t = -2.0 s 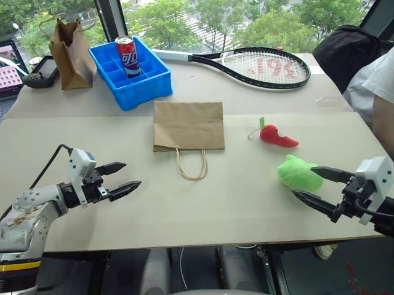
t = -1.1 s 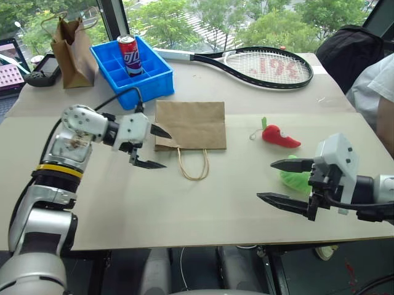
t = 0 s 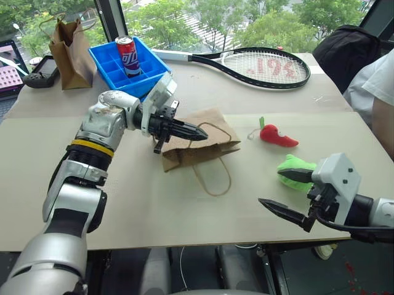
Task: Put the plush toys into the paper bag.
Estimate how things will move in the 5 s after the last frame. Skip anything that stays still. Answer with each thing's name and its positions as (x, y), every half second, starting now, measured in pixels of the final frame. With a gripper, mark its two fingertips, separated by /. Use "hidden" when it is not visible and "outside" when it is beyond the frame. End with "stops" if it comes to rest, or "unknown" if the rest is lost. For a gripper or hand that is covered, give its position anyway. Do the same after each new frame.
brown paper bag: (197, 140) (204, 149) (208, 154) (209, 153) (209, 143) (208, 140) (207, 141) (209, 144) (212, 146) (209, 147) (205, 149)
green plush toy: (300, 174) (300, 174) (300, 174) (300, 174) (300, 174) (300, 174) (300, 174) (305, 161) (325, 126) hidden hidden
left gripper: (208, 138)/(207, 135) (229, 133)/(228, 130) (238, 129)/(236, 127) (235, 93)/(233, 92) (238, 74)/(236, 72) (234, 85)/(232, 82) (236, 98)/(234, 95) (245, 104)/(243, 102) (254, 112)/(252, 110) (255, 108)/(253, 106) (255, 104)/(253, 102)
right gripper: (258, 199)/(277, 172) (231, 179)/(236, 175) (222, 163)/(225, 160) (212, 162)/(215, 159) (213, 162)/(216, 159) (221, 155)/(228, 148) (254, 158)/(271, 147) (300, 166)/(320, 158) (327, 130)/(336, 122) (284, 137)/(292, 130) (241, 145)/(249, 138)

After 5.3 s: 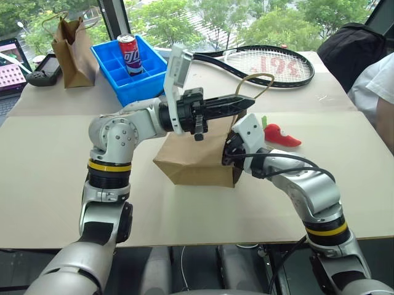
brown paper bag: (203, 149) (202, 147) (201, 146) (199, 144) (198, 140) (195, 135) (196, 136) (196, 136) (202, 133) (209, 131) (208, 138)
green plush toy: hidden hidden (221, 157) (217, 154) hidden hidden hidden hidden hidden (219, 132) (215, 135)
red chili plush toy: (278, 135) (278, 135) (276, 134) (275, 141) (248, 148) hidden hidden hidden hidden (220, 139) (212, 145)
left gripper: (255, 101)/(254, 100) (250, 109)/(248, 107) (248, 115)/(246, 113) (240, 110)/(238, 108) (239, 105)/(237, 103) (242, 103)/(240, 102) (241, 105)/(239, 103) (240, 105)/(238, 103) (234, 101)/(232, 99) (219, 78)/(218, 76) (208, 84)/(206, 82)
right gripper: (215, 149)/(223, 143) (249, 147)/(263, 138) (278, 143)/(294, 134) (276, 150)/(282, 143) (251, 156)/(255, 151) (204, 147)/(207, 142) (207, 157)/(216, 139) (228, 175)/(240, 157) (252, 159)/(256, 154) (249, 114)/(252, 111) (239, 119)/(242, 116)

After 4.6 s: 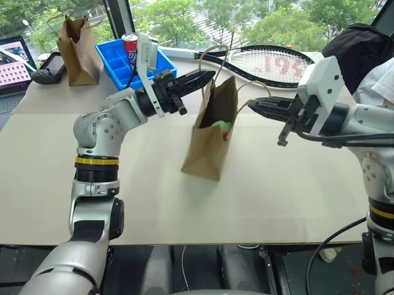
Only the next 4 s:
brown paper bag: (211, 130) (207, 140) (207, 141) (207, 141) (207, 141) (206, 141) (210, 144) (211, 159) (213, 173)
green plush toy: (219, 132) (214, 136) (211, 136) (211, 136) (211, 136) hidden hidden hidden hidden
red chili plush toy: (220, 139) (210, 147) (207, 149) (206, 150) (206, 150) hidden hidden hidden hidden
left gripper: (216, 73)/(214, 71) (206, 87)/(204, 85) (185, 87)/(178, 74) (185, 123)/(178, 104) (196, 156)/(186, 133) (205, 154)/(195, 137) (197, 138)/(195, 134) (188, 150)/(184, 139) (178, 162)/(173, 144)
right gripper: (247, 104)/(251, 101) (236, 123)/(239, 119) (264, 81)/(284, 50) (249, 116)/(260, 99) (220, 148)/(223, 146) (207, 147)/(210, 145) (215, 149)/(217, 148) (253, 159)/(255, 157) (290, 168)/(293, 166)

